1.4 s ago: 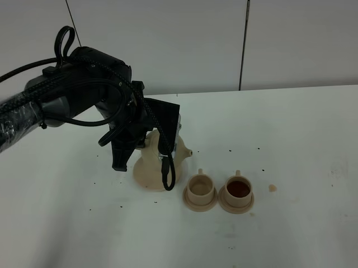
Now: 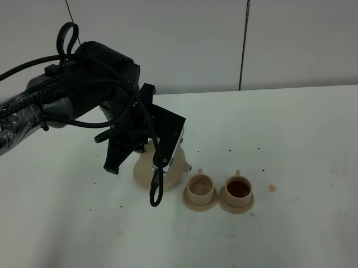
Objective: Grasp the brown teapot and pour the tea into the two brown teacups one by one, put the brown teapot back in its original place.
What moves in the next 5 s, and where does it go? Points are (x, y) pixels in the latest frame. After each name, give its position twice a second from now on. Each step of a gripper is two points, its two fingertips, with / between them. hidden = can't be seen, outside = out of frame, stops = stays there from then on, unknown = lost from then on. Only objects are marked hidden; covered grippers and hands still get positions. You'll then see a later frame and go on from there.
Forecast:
brown teapot: (163, 156) (164, 156) (165, 157) (166, 157) (168, 156) (169, 155) (171, 154) (173, 154) (177, 156) stops
black robot gripper: (111, 171)/(120, 158) (112, 172)/(121, 158) (114, 172)/(122, 159) (115, 173)/(123, 159) (117, 171)/(125, 158) (119, 169)/(126, 156) (121, 167)/(128, 155) (123, 167)/(130, 155) (127, 171)/(134, 158) (127, 170)/(134, 157) (126, 166)/(134, 154)

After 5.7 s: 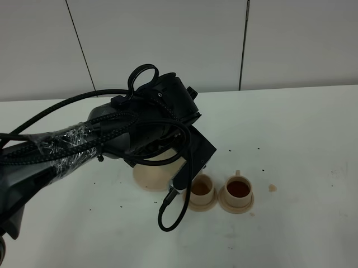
black robot gripper: (129, 164)/(136, 152) (130, 163)/(138, 152) (131, 162)/(139, 152) (132, 162)/(139, 151) (134, 161)/(141, 150) (135, 160)/(142, 150) (135, 160)/(142, 149) (134, 160)/(141, 149) stops

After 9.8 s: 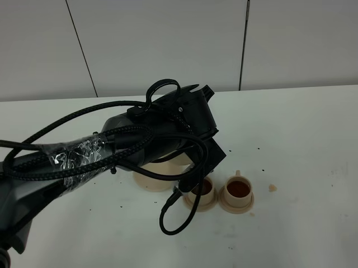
brown teapot: (183, 152) (185, 153) (187, 155) (187, 159) (186, 161) (184, 160) (185, 162) (186, 161) (184, 161) (187, 162) (181, 159)
black robot gripper: (135, 155)/(143, 144) (137, 157)/(144, 146) (139, 165)/(145, 152) (139, 177)/(143, 162) (139, 181)/(141, 166) (144, 180)/(143, 165) (157, 181)/(150, 168) (160, 179)/(151, 167) (159, 178)/(150, 166) (162, 179)/(153, 167) (157, 176)/(147, 164)

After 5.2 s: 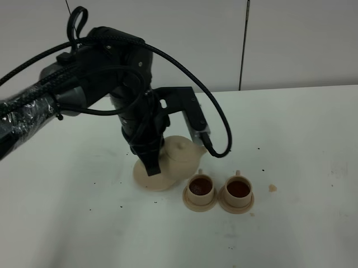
brown teapot: (178, 158) (158, 156) (159, 157) (158, 158) (158, 160) (158, 162) (156, 164) (155, 164) (154, 165) stops
black robot gripper: (154, 174)/(144, 162) (137, 169)/(128, 159) (142, 171)/(132, 160) (142, 172)/(132, 161) (143, 174)/(133, 163) (143, 175)/(133, 165) (142, 176)/(131, 166) (140, 176)/(130, 166) (139, 178)/(129, 168) stops

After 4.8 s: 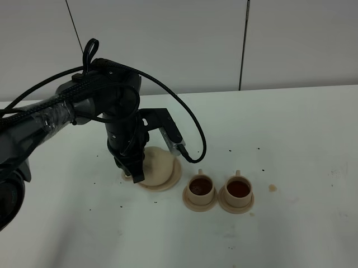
black robot gripper: (139, 181)/(128, 171) (139, 175)/(126, 164) (140, 168)/(125, 157) (136, 150)/(118, 138) (121, 128)/(101, 114) outside outside outside outside outside outside

